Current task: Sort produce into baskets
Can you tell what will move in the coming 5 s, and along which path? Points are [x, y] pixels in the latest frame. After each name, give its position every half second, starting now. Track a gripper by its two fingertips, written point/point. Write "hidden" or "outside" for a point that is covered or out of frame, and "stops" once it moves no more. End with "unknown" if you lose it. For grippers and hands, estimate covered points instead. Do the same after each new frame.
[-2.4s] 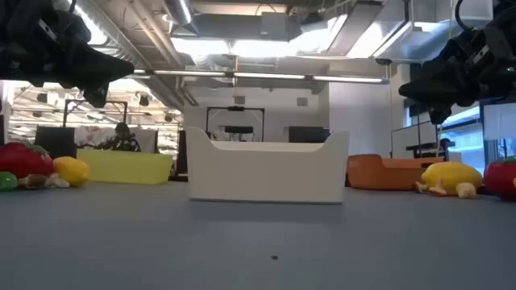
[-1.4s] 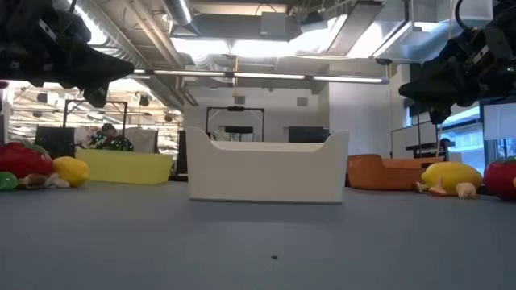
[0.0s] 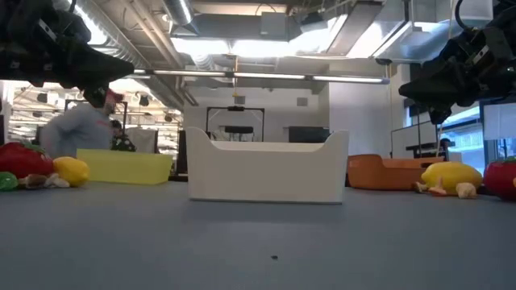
robot's left gripper: [131, 66]/[130, 65] [131, 66]/[130, 66] [131, 66]/[130, 65] [131, 66]/[130, 65] [131, 66]/[130, 66] [133, 65]/[132, 64] [136, 43]/[136, 42] [136, 41]/[135, 40] stops
robot's right gripper: [401, 94]/[400, 96] [401, 94]/[400, 96] [401, 94]/[400, 96] [401, 94]/[400, 96] [401, 94]/[400, 96] [399, 88]/[398, 90] [394, 77]/[394, 78] [406, 91]/[407, 92] [407, 111]/[415, 112] [443, 147]/[447, 142] [448, 159]/[452, 154]

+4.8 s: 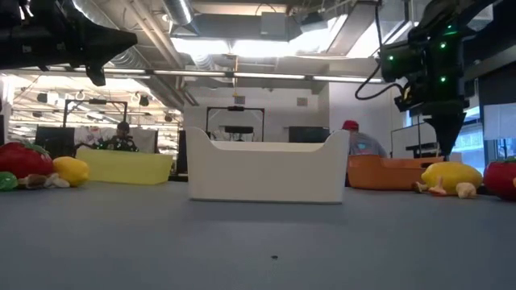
yellow lemon: [451, 178] [451, 178] [451, 178] [422, 148] [391, 128] [377, 148] hidden hidden hidden hidden hidden
robot's right gripper: [446, 154]/[450, 148] [450, 170]/[453, 165] [454, 175]/[454, 171] [431, 142]/[433, 141] [384, 121]/[392, 118] [373, 147]/[382, 146] [366, 166]/[378, 163] [366, 158]/[380, 155] [358, 124]/[371, 128] [387, 117]/[393, 128] [448, 103]/[447, 119]

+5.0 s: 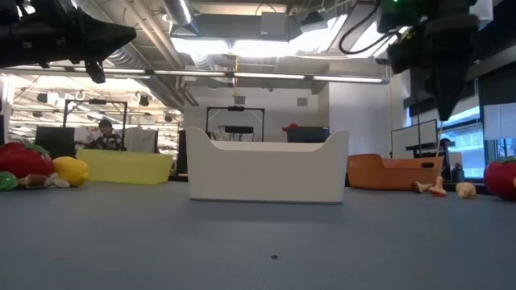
orange citrus fruit: [514, 183] [514, 183] [514, 183] [514, 183] [514, 183] [514, 183] [514, 174] [491, 147] [449, 132] [422, 138] [407, 147]
robot's right gripper: [448, 103]/[447, 119] [484, 101]/[473, 114] outside/[510, 132] outside outside outside outside [506, 143]/[491, 138] [447, 130]/[443, 124] [407, 139]/[412, 133] [390, 141]/[399, 137]

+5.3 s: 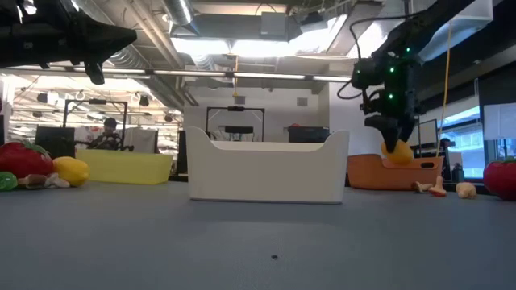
orange citrus fruit: [397, 152] [397, 165] [397, 176] stops
brown-capped mushroom: [421, 187] [421, 187] [421, 187] [421, 187] [421, 187] [420, 187] [418, 187] [416, 187] [391, 163] [356, 136] [331, 129]
robot's right gripper: [391, 151]/[401, 147] [390, 157]/[402, 150] [395, 143]/[406, 136] [403, 137]/[411, 133] [410, 167]/[421, 162] [414, 181]/[424, 178] [415, 186]/[420, 184] [416, 184]/[417, 184] [403, 171]/[403, 171] [344, 100]/[344, 100] [322, 78]/[322, 78]

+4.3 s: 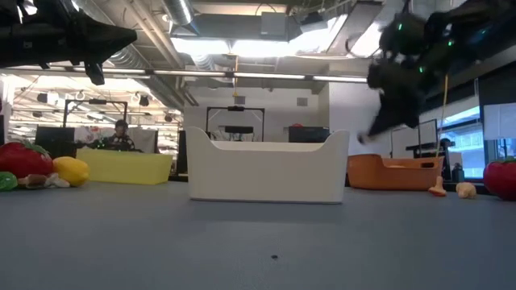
brown-capped mushroom: [366, 139] [341, 132] [316, 125] hidden hidden hidden hidden hidden hidden hidden hidden
red-capped mushroom: [438, 188] [438, 188] [438, 188] [438, 188] [438, 188] [438, 188] [438, 188] [438, 188] [428, 188] [411, 186] [408, 187]
robot's right gripper: [367, 133]/[367, 133] [328, 68]/[328, 68] [315, 112]/[315, 113] [314, 129]/[314, 130] [327, 115]/[326, 123] [401, 127]/[399, 130] [439, 162]/[442, 160] [438, 182]/[445, 181] [440, 192]/[442, 192] [420, 186]/[421, 186] [376, 153]/[376, 153]

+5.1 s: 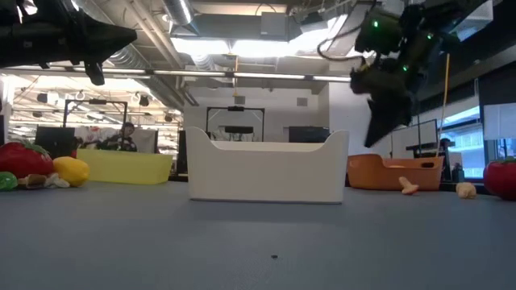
red-capped mushroom: [408, 187] [408, 187] [408, 187] [407, 187] [387, 166] [347, 136] [307, 128] hidden hidden hidden hidden
robot's right gripper: [365, 145]/[365, 145] [391, 152]/[393, 152] [404, 177]/[410, 175] [401, 182]/[404, 181] [395, 176]/[396, 176] [331, 110]/[331, 111] [304, 122]/[304, 123] [318, 115]/[319, 126] [403, 123]/[401, 128] [440, 141]/[442, 140] [452, 169]/[459, 167]

